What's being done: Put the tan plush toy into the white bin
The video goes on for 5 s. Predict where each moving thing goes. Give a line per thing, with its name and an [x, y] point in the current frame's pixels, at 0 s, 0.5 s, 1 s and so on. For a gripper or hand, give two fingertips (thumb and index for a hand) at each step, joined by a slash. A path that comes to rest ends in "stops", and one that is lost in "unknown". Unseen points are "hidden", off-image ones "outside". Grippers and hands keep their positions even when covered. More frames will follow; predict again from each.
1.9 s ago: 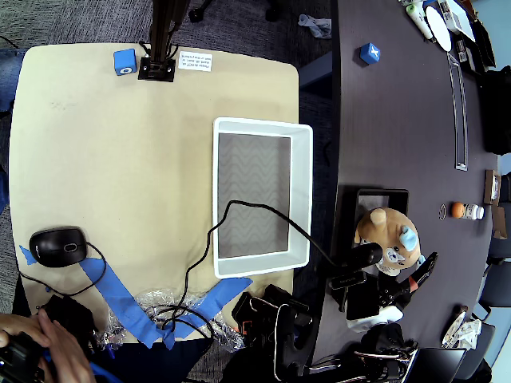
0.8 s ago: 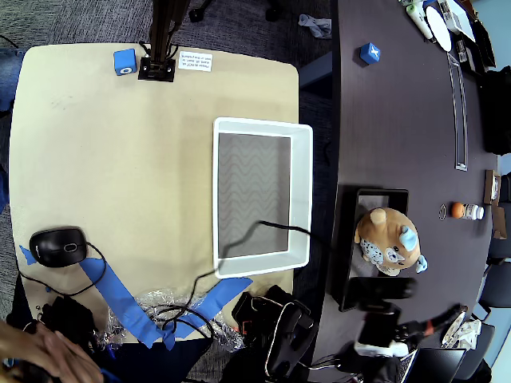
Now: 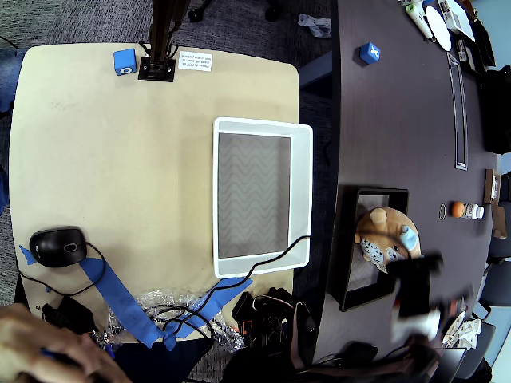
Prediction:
tan plush toy: [389, 241] [389, 241] [389, 241] [388, 238] [385, 241] [380, 246] [386, 251] [416, 261] [394, 250] [338, 234] [297, 217]
black robot gripper: [469, 293]/[422, 283] [458, 261]/[411, 263] [451, 241]/[402, 251] [430, 228]/[387, 244] [405, 233]/[382, 245] [386, 239]/[377, 243] [394, 244]/[386, 248] [422, 261]/[413, 263] [406, 270]/[389, 270] [358, 250]/[339, 258] [314, 224]/[298, 234]
hand on the left: [46, 375]/[96, 367] [39, 368]/[114, 344] [51, 331]/[143, 282] [65, 306]/[138, 254] [61, 312]/[111, 267] [50, 318]/[86, 281] [20, 367]/[77, 345] [8, 378]/[50, 375] [6, 348]/[24, 343] outside outside
hand on the right: [89, 380]/[85, 336] [115, 378]/[105, 339] [134, 354]/[111, 313] [122, 370]/[86, 267] [121, 346]/[73, 278] [110, 342]/[64, 299] [89, 370]/[82, 322] [50, 380]/[40, 329] [18, 369]/[20, 315] [4, 355]/[5, 309] [1, 339]/[2, 296]

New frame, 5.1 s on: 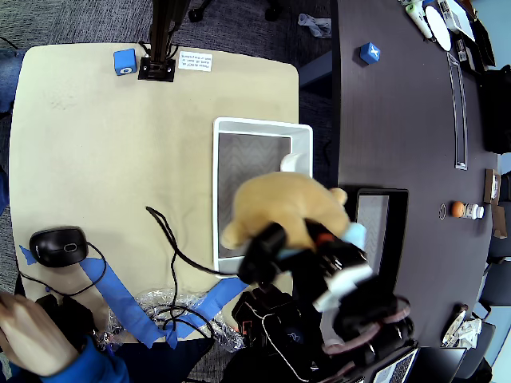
tan plush toy: [289, 214] [274, 206] [268, 202] [265, 198] [264, 193] [265, 188] stops
black robot gripper: [306, 219]/[290, 229] [286, 204]/[273, 215] [279, 199]/[267, 211] [274, 194]/[262, 206] [278, 177]/[257, 207] [302, 165]/[260, 212] [350, 186]/[290, 226] [404, 226]/[340, 247] [426, 244]/[363, 255] stops
hand on the left: outside outside outside outside outside outside outside [2, 329]/[34, 334] [3, 330]/[35, 336] [4, 332]/[37, 332] [13, 322]/[41, 322]
hand on the right: [1, 335]/[2, 294] [2, 311]/[2, 278] [2, 298]/[0, 262] [1, 290]/[0, 250] [1, 297]/[0, 256] [2, 318]/[0, 277] [9, 341]/[4, 300] [24, 351]/[15, 304] [31, 355]/[22, 306] [36, 357]/[30, 308] [57, 373]/[55, 325]

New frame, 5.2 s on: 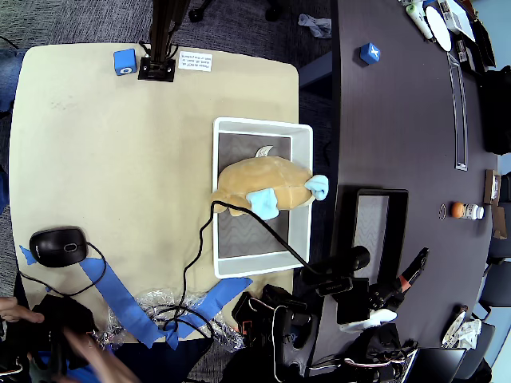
hand on the left: [16, 318]/[42, 318] [21, 318]/[46, 323] [20, 318]/[45, 322] [11, 317]/[36, 316] [5, 316]/[28, 311] outside outside outside outside outside outside
hand on the right: [65, 380]/[65, 332] [115, 373]/[125, 368] outside outside outside outside outside outside outside outside [147, 357]/[180, 346]

